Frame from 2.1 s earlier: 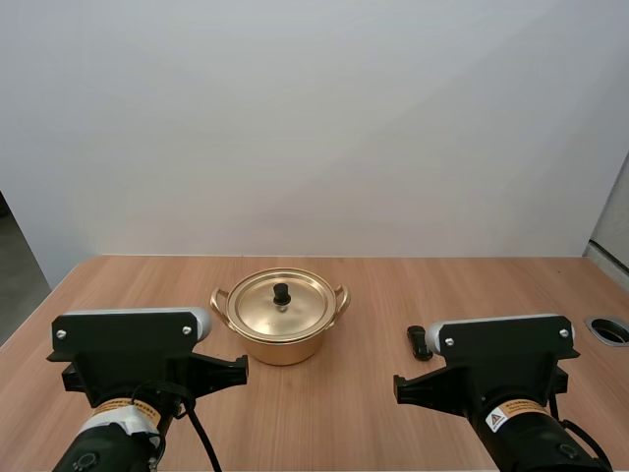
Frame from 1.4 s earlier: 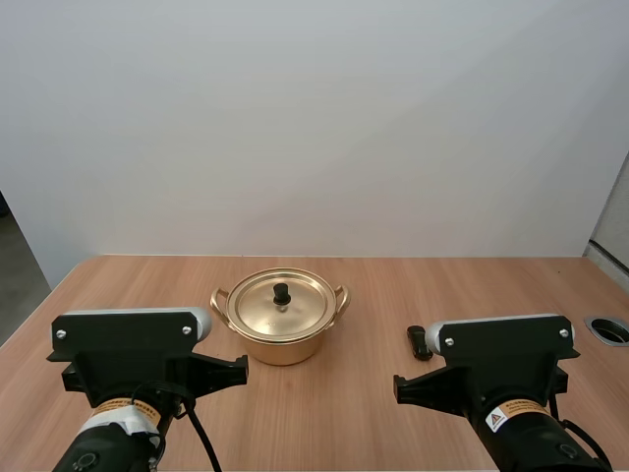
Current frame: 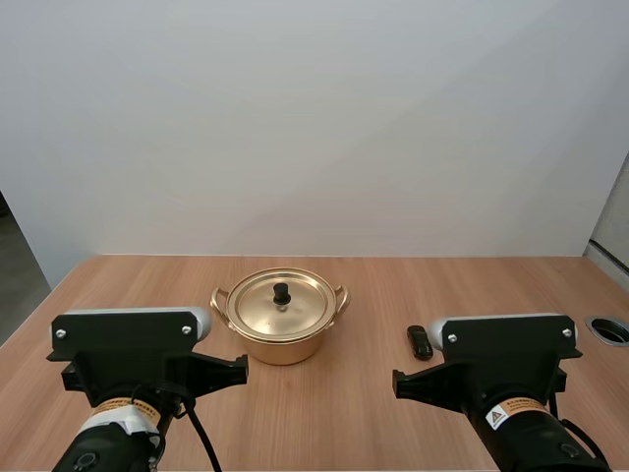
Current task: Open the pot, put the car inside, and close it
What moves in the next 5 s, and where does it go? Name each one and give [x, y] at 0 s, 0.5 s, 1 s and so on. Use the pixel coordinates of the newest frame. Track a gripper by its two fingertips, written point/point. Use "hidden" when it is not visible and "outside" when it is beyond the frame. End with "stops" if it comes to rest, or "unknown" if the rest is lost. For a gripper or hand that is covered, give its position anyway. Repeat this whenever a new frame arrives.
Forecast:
gold pot lid with black knob: [281, 304] [281, 304] [281, 304] [281, 304] [281, 304] [281, 304] [284, 290] [286, 275] [286, 197] [281, 105] [276, 53]
black toy car: [420, 342] [420, 342] [420, 342] [420, 342] [420, 342] [420, 342] [420, 342] [420, 342] [420, 342] [420, 342] [418, 318]
robot's left gripper: [186, 327]/[186, 327] [171, 266]/[171, 266] [185, 220]/[185, 220] [248, 240]/[272, 240] [275, 257]/[300, 270] [275, 274]/[298, 287] [277, 284]/[296, 295] [279, 272]/[292, 280] [279, 194]/[294, 203] [267, 79]/[287, 91] [261, 37]/[284, 50]
robot's right gripper: [449, 342]/[449, 342] [459, 275]/[459, 275] [452, 230]/[452, 230] [414, 253]/[460, 242] [417, 255]/[463, 243] [417, 255]/[463, 243] [414, 259]/[460, 248] [414, 266]/[459, 255] [404, 308]/[445, 300] [400, 341]/[439, 333] [407, 349]/[431, 344]

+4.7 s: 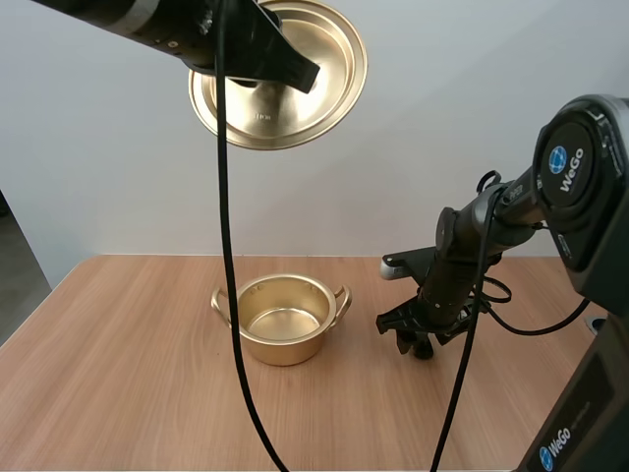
gold pot lid with black knob: [278, 74] [274, 39] [268, 8] [256, 0] [248, 0] [245, 0] [257, 15] [269, 139] [274, 232] [277, 284] [280, 297]
black toy car: [420, 342] [417, 302] [395, 266] [328, 277] [291, 316] [283, 325] stops
robot's left gripper: [262, 51]/[284, 64] [258, 17]/[283, 31] outside outside outside outside outside [260, 122]/[279, 129] [267, 235]/[282, 242] [270, 270]/[283, 276] [276, 278]/[295, 286]
robot's right gripper: [400, 344]/[438, 337] [409, 340]/[429, 336] [386, 266]/[406, 261] [294, 284]/[311, 274] [284, 330]/[299, 319] [278, 327]/[301, 311] [354, 250]/[356, 249] [439, 197]/[439, 197] [425, 175]/[425, 175] stops

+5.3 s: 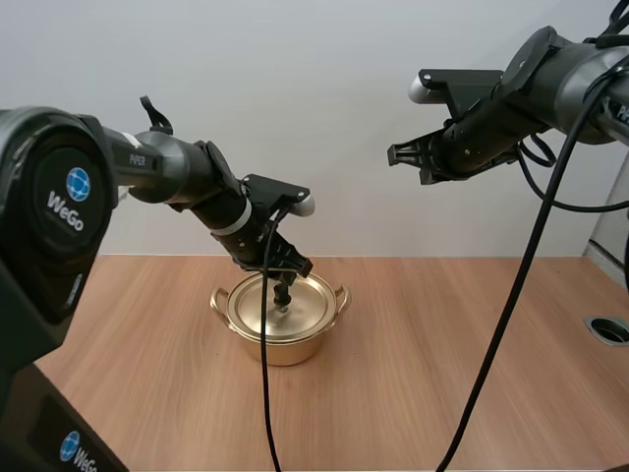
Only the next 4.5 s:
robot's left gripper: [273, 267]/[294, 276] [274, 129]/[274, 129] [261, 61]/[261, 61] [214, 179]/[214, 179] [205, 228]/[205, 228] [199, 282]/[199, 282] [189, 323]/[189, 323] [185, 330]/[185, 330] stops
robot's right gripper: [425, 175]/[425, 175] [416, 150]/[416, 150] [404, 112]/[404, 112] [431, 125]/[431, 125] [445, 216]/[445, 216] [451, 297]/[451, 297] [422, 337]/[422, 337] [430, 346]/[430, 346] [438, 343]/[438, 343] [451, 344]/[451, 344]

